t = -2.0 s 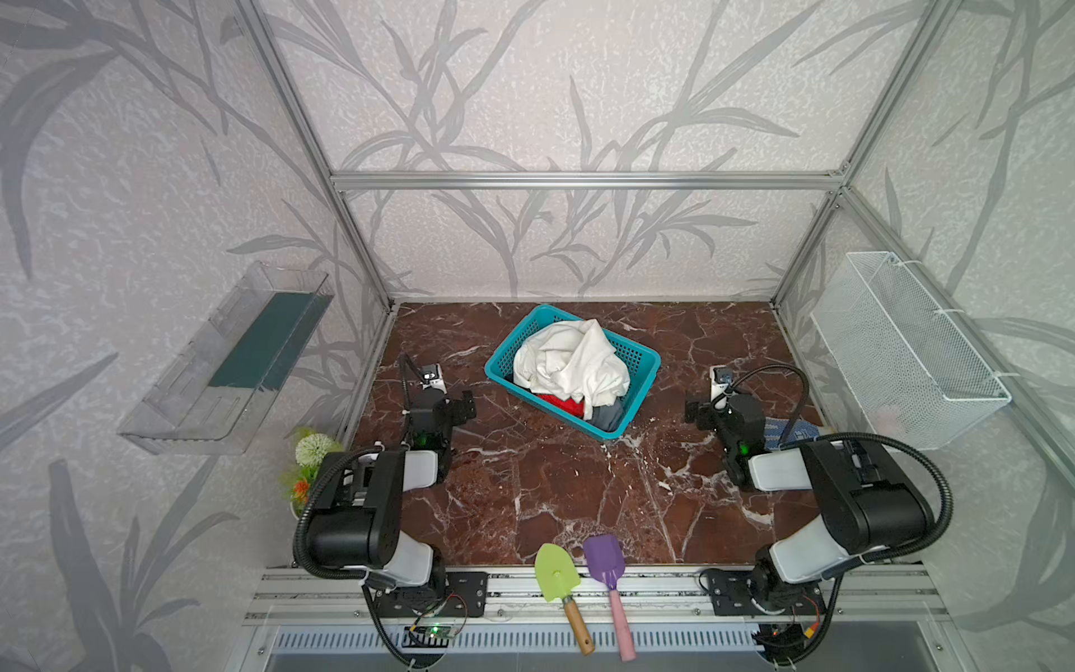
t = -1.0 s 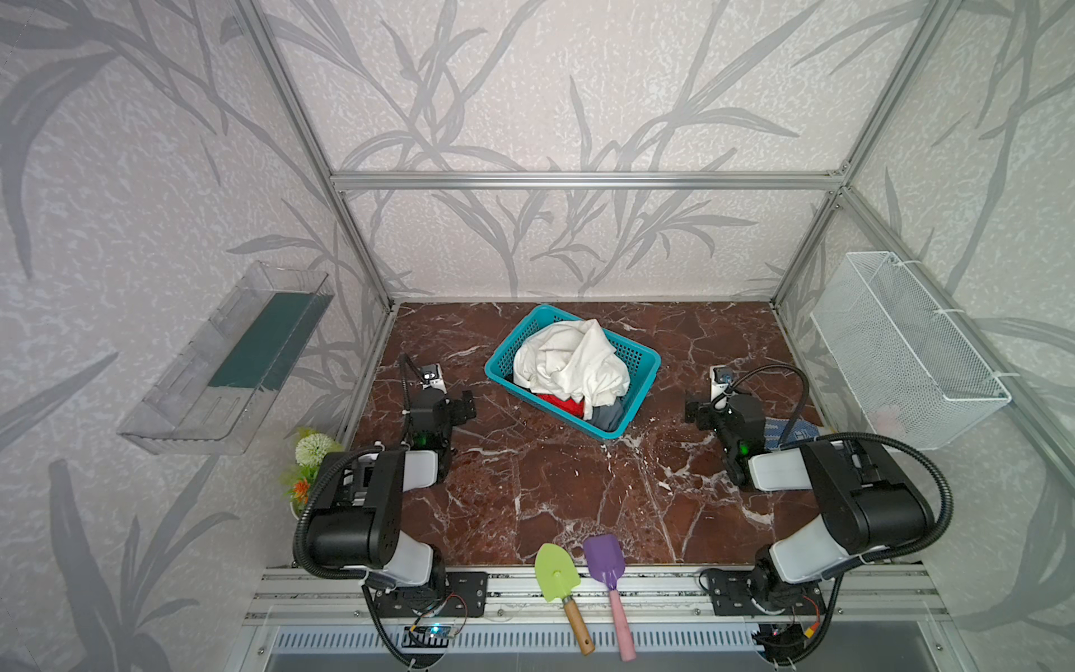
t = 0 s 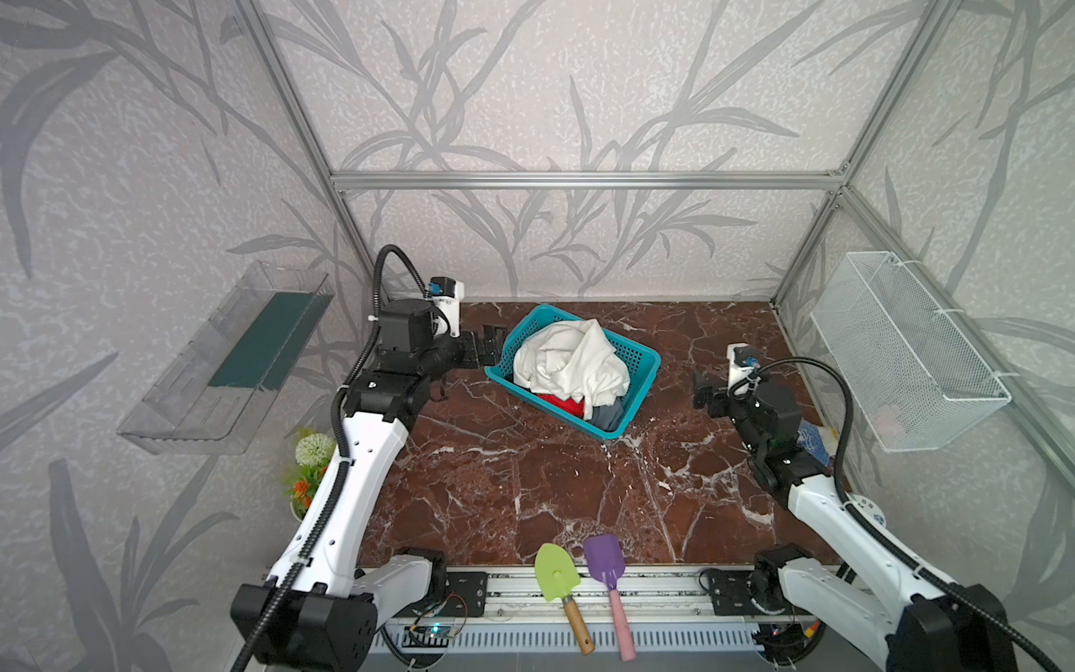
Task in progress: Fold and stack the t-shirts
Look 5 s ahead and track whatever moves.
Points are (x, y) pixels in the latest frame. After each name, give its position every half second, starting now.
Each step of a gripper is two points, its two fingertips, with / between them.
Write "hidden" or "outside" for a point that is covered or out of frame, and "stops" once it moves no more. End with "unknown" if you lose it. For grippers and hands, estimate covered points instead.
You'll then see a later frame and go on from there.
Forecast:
teal plastic laundry basket: (573, 371) (573, 371) (573, 371) (573, 371) (585, 368) (604, 364) (713, 348) (741, 341) (742, 337) stops
white printed t-shirt: (571, 363) (571, 363) (571, 363) (571, 363) (582, 360) (601, 354) (712, 337) (739, 330) stops
red t-shirt: (564, 390) (564, 390) (564, 390) hidden hidden hidden hidden hidden hidden (729, 334) (729, 334)
grey t-shirt: (598, 403) hidden hidden hidden hidden hidden (737, 376) (738, 372) (740, 366) stops
robot's left gripper: (462, 329)/(504, 332) (479, 354)/(517, 364) (450, 353)/(494, 364) (455, 353)/(498, 364) (456, 353)/(499, 364) (456, 353)/(500, 364) (472, 355)/(514, 369) stops
robot's right gripper: (694, 371)/(738, 366) (574, 394)/(607, 363) (554, 412)/(582, 378) (543, 413)/(558, 394) (547, 413)/(556, 401) (563, 405)/(567, 400) (674, 355)/(679, 353) (691, 343)/(696, 341) (685, 337)/(705, 331) (685, 305)/(719, 298) (701, 310)/(723, 307)

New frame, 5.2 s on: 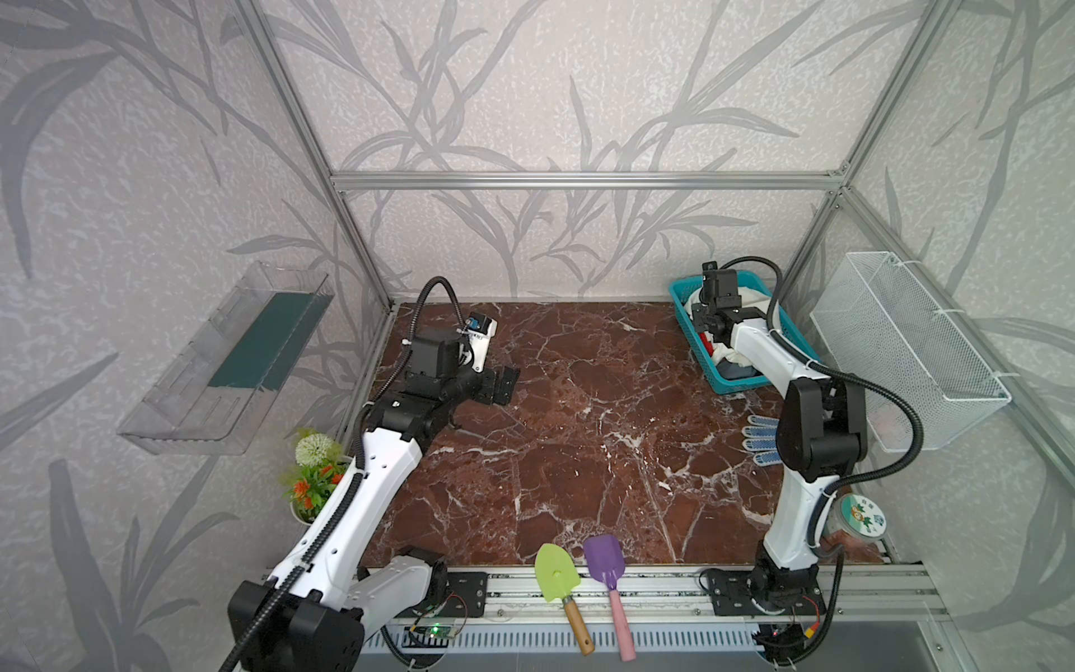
white printed t-shirt: (739, 323) (643, 318) (579, 357) (584, 414) (586, 415) (586, 415) (594, 407) (623, 376) (626, 379) (571, 408) (551, 381)
robot's left gripper: (479, 357)/(520, 372) (479, 357)/(520, 372) (474, 356)/(516, 371) (497, 365)/(533, 381) (576, 397)/(599, 408) (608, 403)/(629, 414) (609, 398)/(609, 398) (593, 321)/(593, 321) (508, 320)/(534, 319) (441, 408)/(472, 397) (499, 426)/(526, 421)
robot's right gripper: (714, 309)/(716, 309) (671, 255)/(673, 255) (631, 308)/(633, 307) (624, 394)/(649, 391) (656, 414)/(682, 413) (644, 420)/(668, 419) (651, 416)/(652, 416) (680, 342)/(681, 342) (582, 372)/(583, 371) (492, 343)/(493, 342) (532, 308)/(565, 302)

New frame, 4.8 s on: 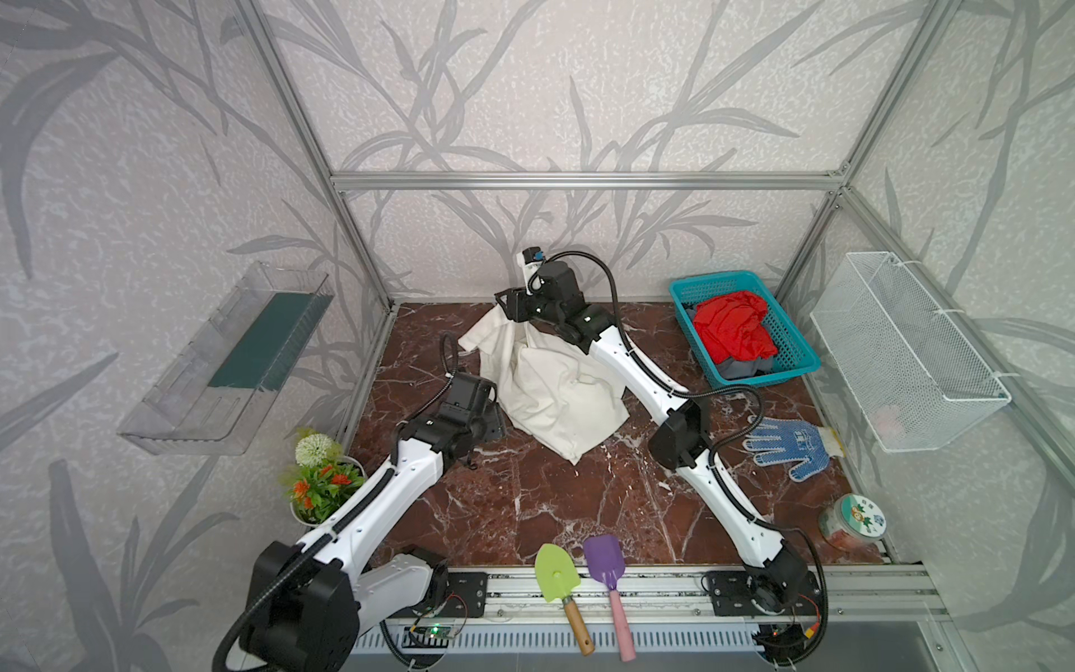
white printed t-shirt: (549, 381) (553, 381) (551, 381) (551, 381) (539, 398) (532, 402) (538, 402) (551, 405) (565, 407) (573, 404) (573, 393)
robot's left gripper: (472, 425)/(500, 416) (516, 425)/(539, 421) (542, 431)/(553, 430) (541, 418)/(541, 418) (479, 387)/(479, 387) (457, 411)/(457, 411) (460, 414)/(460, 414) (471, 409)/(471, 409) (511, 359)/(511, 359) (488, 371)/(488, 371) (493, 369)/(493, 369)
robot's right gripper: (497, 295)/(515, 292) (576, 356)/(610, 348) (622, 386)/(656, 384) (621, 384)/(654, 382) (610, 390)/(641, 387) (601, 408)/(622, 405) (611, 408)/(620, 407) (638, 389)/(639, 389) (684, 369)/(685, 369) (669, 327)/(670, 327) (636, 308)/(667, 308)

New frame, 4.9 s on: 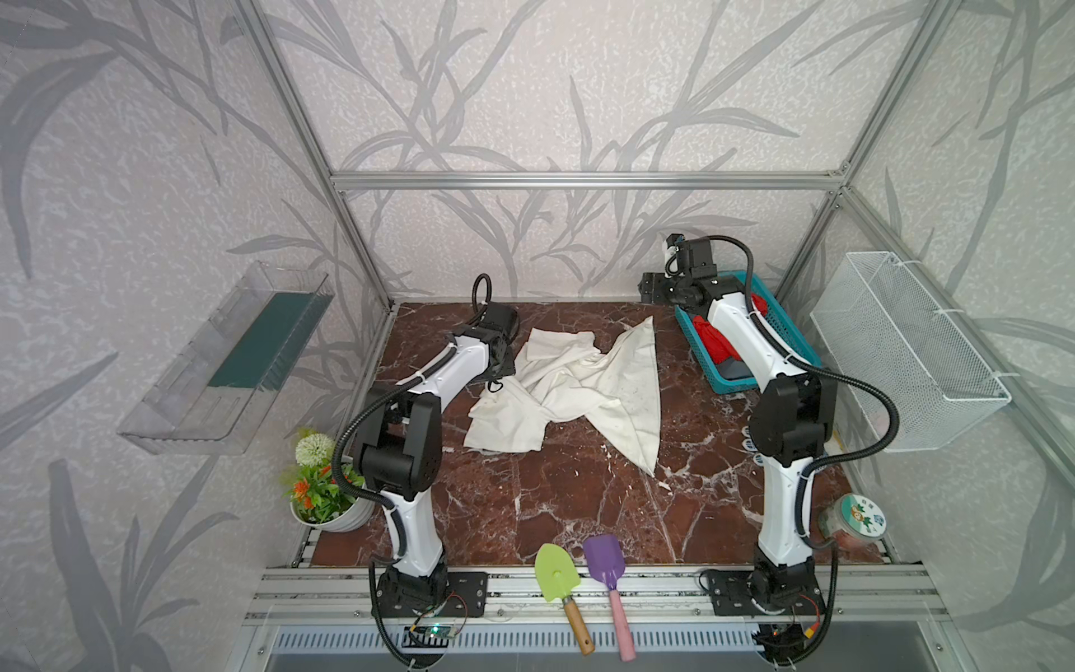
white printed t-shirt: (573, 393) (573, 393) (573, 393) (573, 393) (573, 393) (573, 393) (573, 393) (573, 393) (571, 382) (564, 371) (551, 364)
robot's left gripper: (492, 368)/(492, 368) (496, 360)/(503, 359) (465, 404)/(486, 401) (464, 437)/(478, 433) (467, 442)/(478, 439) (473, 436)/(473, 436) (473, 430)/(473, 430) (474, 429)/(474, 429) (471, 409)/(471, 409) (441, 354)/(441, 354) (377, 270)/(378, 270)
robot's right gripper: (638, 287)/(668, 288) (632, 387)/(662, 383) (625, 376)/(653, 373) (630, 381)/(659, 377) (636, 390)/(664, 384) (640, 456)/(657, 450) (646, 472)/(658, 468) (649, 477)/(650, 477) (657, 438)/(658, 438) (684, 357)/(685, 356) (705, 283)/(706, 282)

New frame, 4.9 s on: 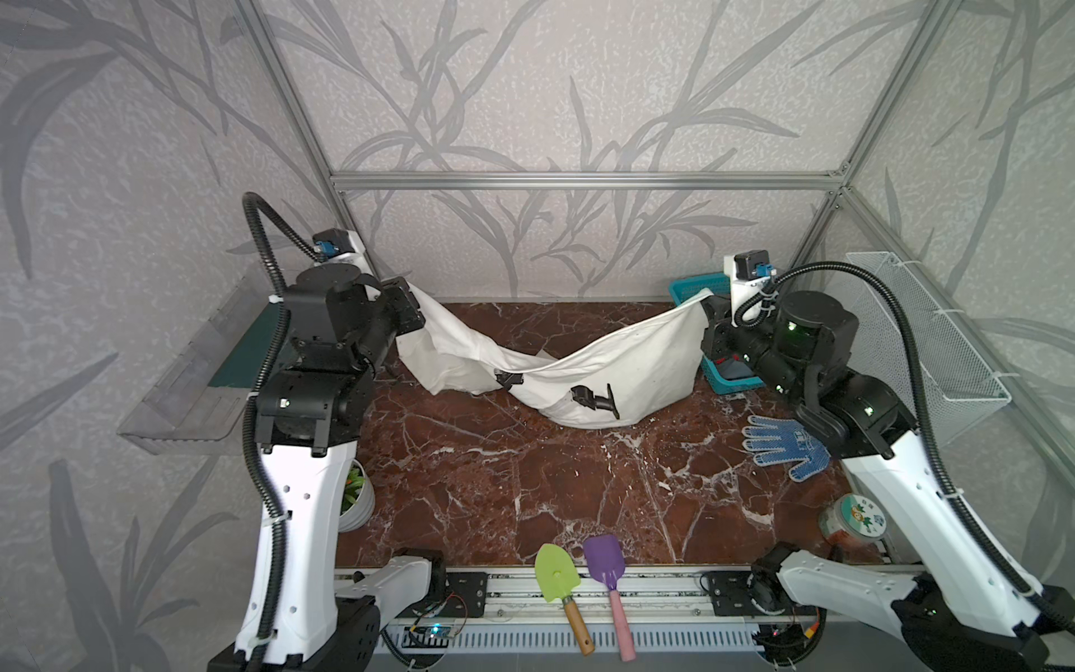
white printed t-shirt: (556, 363) (529, 370) (502, 376) (516, 402) (530, 428) (540, 447) (536, 432) stops
robot's left gripper: (393, 287)/(393, 287) (300, 244)/(300, 244) (244, 248)/(244, 248) (258, 235)/(258, 235) (392, 346)/(392, 346) (393, 371)/(393, 371) (434, 321)/(434, 321) (448, 320)/(469, 313) (470, 362)/(484, 356) (476, 349)/(486, 344) (479, 352)/(482, 351)
robot's right gripper: (702, 295)/(703, 295) (739, 250)/(740, 250) (779, 251)/(780, 250) (776, 242)/(777, 241) (686, 354)/(687, 354) (693, 366)/(694, 365) (662, 327)/(663, 327) (622, 336)/(659, 325) (637, 433)/(672, 424) (644, 450)/(681, 443) (653, 462)/(691, 458)

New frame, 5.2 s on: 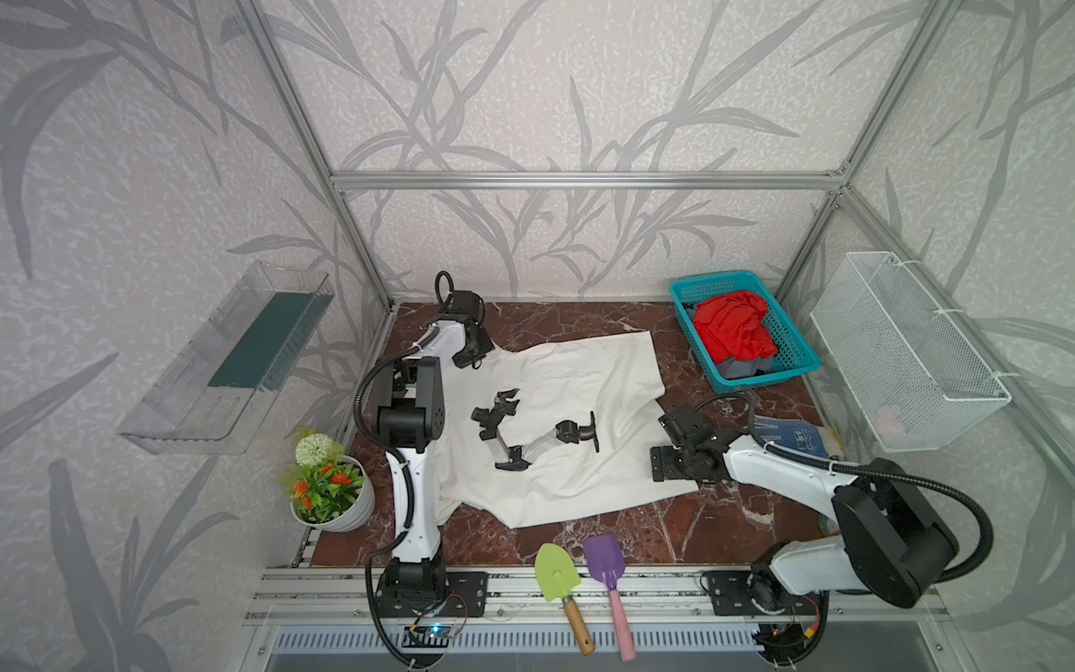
white printed t-shirt: (536, 430) (536, 427) (537, 427) (537, 427) (537, 425) (537, 417) (537, 417) (544, 410) (548, 400) stops
robot's left gripper: (480, 350)/(480, 350) (493, 313)/(493, 313) (515, 304)/(522, 301) (469, 375)/(478, 371) (476, 389)/(485, 386) (492, 341)/(501, 338) (474, 435)/(486, 431) (477, 412)/(488, 408) (488, 369)/(499, 365) (468, 458)/(477, 453) (471, 442)/(481, 436)
robot's right gripper: (655, 467)/(694, 466) (666, 474)/(706, 481) (676, 481)/(718, 488) (640, 442)/(679, 442) (639, 439)/(676, 441) (643, 396)/(677, 399) (641, 425)/(678, 424) (640, 439)/(676, 437) (636, 439)/(672, 435) (612, 445)/(646, 437) (613, 443)/(647, 434)

